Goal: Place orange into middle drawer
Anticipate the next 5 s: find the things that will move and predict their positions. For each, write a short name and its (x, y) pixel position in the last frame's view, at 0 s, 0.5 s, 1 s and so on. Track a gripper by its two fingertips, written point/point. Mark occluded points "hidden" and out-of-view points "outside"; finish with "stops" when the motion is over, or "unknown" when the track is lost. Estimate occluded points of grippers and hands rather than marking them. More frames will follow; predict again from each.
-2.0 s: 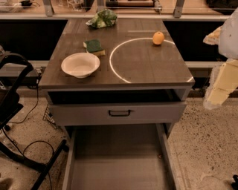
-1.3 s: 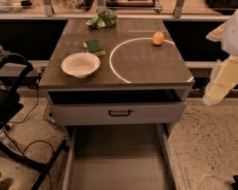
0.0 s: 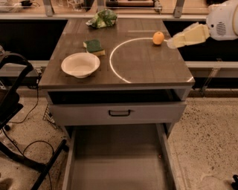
orange: (158, 38) (158, 38) (158, 38) (158, 38) (158, 38) (158, 38) (158, 38) (158, 38) (156, 38) (157, 36) (159, 29)
robot gripper with yellow fingers: (168, 44)/(209, 8) (169, 36)/(212, 9) (161, 30)/(203, 12) (151, 26)/(186, 14) (142, 26)/(171, 17) (141, 34)/(166, 24) (140, 41)/(164, 30) (144, 39)/(156, 33) (148, 37)/(152, 35) (149, 35)/(153, 32) (152, 28)/(155, 25)

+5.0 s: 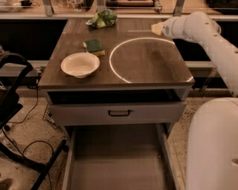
orange: (159, 29) (184, 21) (208, 36) (222, 56) (233, 70) (227, 100) (203, 141) (182, 155) (174, 153) (145, 148) (118, 148)
robot gripper with yellow fingers: (152, 28)/(155, 25) (176, 20)/(179, 17) (198, 35)/(203, 31) (211, 56)/(218, 50) (222, 70)/(231, 62) (215, 101)/(222, 91) (192, 143)/(196, 131) (173, 159)/(176, 145) (164, 156)/(168, 143) (136, 153)/(139, 140) (110, 153)/(113, 141)

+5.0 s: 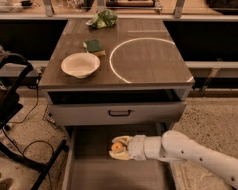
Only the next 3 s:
orange: (118, 148) (108, 150) (99, 151) (97, 153) (96, 154) (95, 154) (94, 156)
robot gripper with yellow fingers: (110, 153)/(113, 141) (100, 154)/(103, 143) (91, 156)/(94, 145) (90, 158)/(92, 147) (89, 158)/(91, 148) (88, 160)/(91, 147) (87, 165)/(92, 145)

